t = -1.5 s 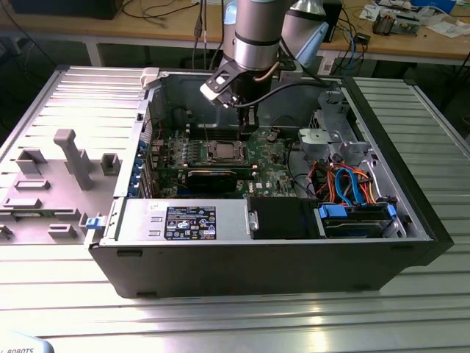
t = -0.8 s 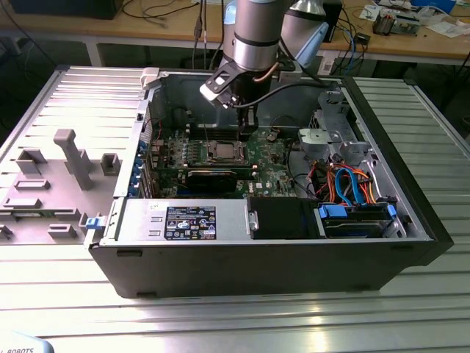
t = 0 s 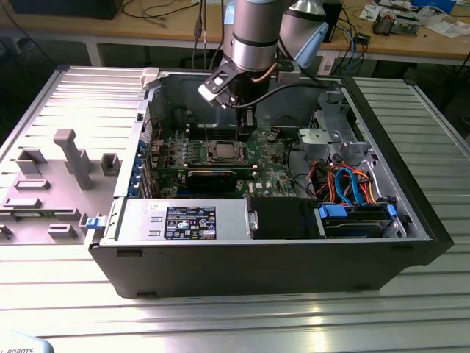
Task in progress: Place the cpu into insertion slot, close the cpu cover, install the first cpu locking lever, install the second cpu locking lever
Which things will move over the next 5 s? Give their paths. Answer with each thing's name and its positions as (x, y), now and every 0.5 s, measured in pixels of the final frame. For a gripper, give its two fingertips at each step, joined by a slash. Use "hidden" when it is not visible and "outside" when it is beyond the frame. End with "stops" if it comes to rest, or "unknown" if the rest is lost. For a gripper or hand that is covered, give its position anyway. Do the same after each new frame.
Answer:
gripper: (241, 140)/(241, 140) (239, 140)/(239, 140) (232, 140)/(232, 140) (226, 141)/(226, 141) (217, 143)/(217, 143) (215, 146)/(215, 146) (215, 150)/(215, 149) (215, 151)/(215, 151) (215, 150)/(215, 150) (215, 149)/(215, 149) (224, 149)/(224, 149)

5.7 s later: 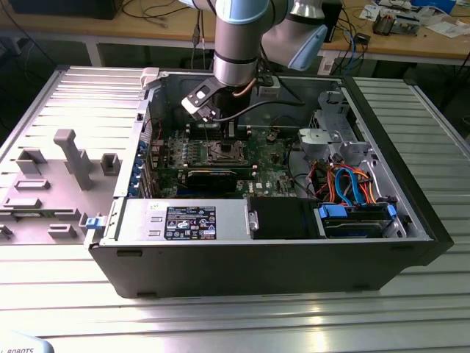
gripper: (225, 149)/(225, 149) (225, 149)/(225, 149) (225, 149)/(225, 149) (226, 147)/(226, 147) (226, 144)/(226, 144) (226, 144)/(226, 144) (226, 141)/(226, 141) (227, 139)/(227, 139) (229, 133)/(229, 133) stops

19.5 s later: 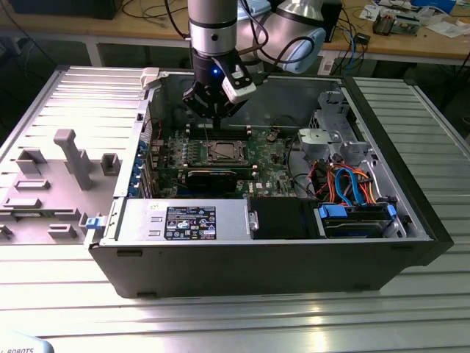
thin metal CPU locking lever: (206, 129) (206, 129) (206, 129) (206, 129) (206, 129) (206, 129) (206, 129) (206, 129) (206, 129) (215, 131) (220, 133)
gripper: (217, 130)/(217, 130) (217, 130)/(217, 131) (217, 131)/(216, 131) (210, 131)/(210, 131) (206, 131)/(205, 131) (199, 131)/(198, 131) (196, 129)/(196, 129) (199, 125)/(199, 125) stops

